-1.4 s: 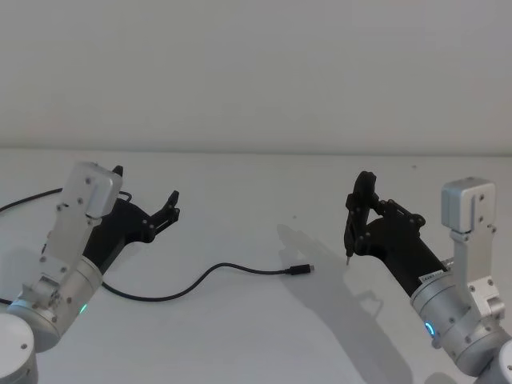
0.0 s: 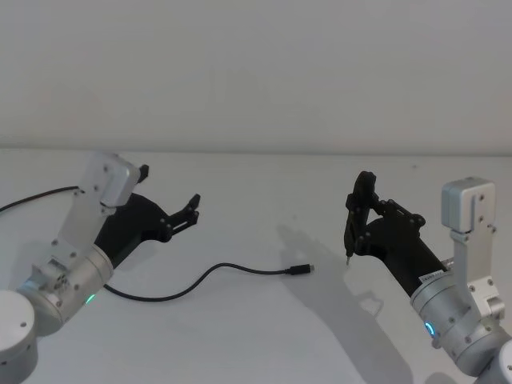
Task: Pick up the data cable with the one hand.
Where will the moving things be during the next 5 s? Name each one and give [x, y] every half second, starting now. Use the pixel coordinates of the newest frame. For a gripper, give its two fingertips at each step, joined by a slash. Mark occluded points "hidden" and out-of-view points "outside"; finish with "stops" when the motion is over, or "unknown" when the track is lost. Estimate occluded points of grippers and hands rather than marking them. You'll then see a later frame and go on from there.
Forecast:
black data cable: [141, 258] [141, 258] [141, 258] [141, 258] [141, 258] [141, 258] [141, 258] [141, 256] [141, 254] [143, 251] [152, 246]
black test pen: [358, 214] [358, 213] [358, 210] [358, 210] [358, 210] [358, 210] [358, 214] [357, 212] [357, 211] [357, 202] [356, 170]
left gripper: [146, 166]/[198, 195] [184, 178]/[226, 212] [212, 198]/[243, 239] [219, 218]/[244, 261] [223, 226]/[246, 268] [222, 238]/[244, 278] [222, 246]/[243, 282] [224, 250]/[239, 276] [227, 253]/[235, 269] [232, 254]/[235, 261] [246, 246]/[248, 254]
right gripper: [351, 198]/[370, 195] [351, 197]/[370, 194] [351, 194]/[370, 191] [351, 194]/[370, 191] [351, 194]/[370, 191] [351, 194]/[370, 192] [351, 198]/[370, 195] [351, 196]/[370, 194] [351, 195]/[370, 192] [351, 186]/[370, 184] [352, 152]/[371, 151]

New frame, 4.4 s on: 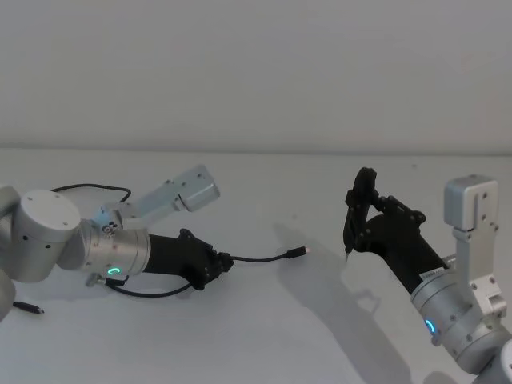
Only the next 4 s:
black data cable: [141, 252] [150, 246] [156, 244] [158, 243] stops
black test pen: [357, 210] [356, 172] [357, 160] [366, 170] [366, 176] [367, 181] [366, 183] [361, 184] [359, 184]
left gripper: [230, 256]/[232, 263] [244, 247]/[246, 254] [254, 242]/[255, 250] [257, 241]/[258, 249] stops
right gripper: [351, 194]/[370, 191] [352, 155]/[370, 154] [353, 142]/[372, 141] [361, 153]/[380, 152] [361, 158]/[380, 157] [361, 163]/[380, 162] [360, 165]/[379, 164] [354, 166]/[374, 164] [352, 165]/[371, 164]

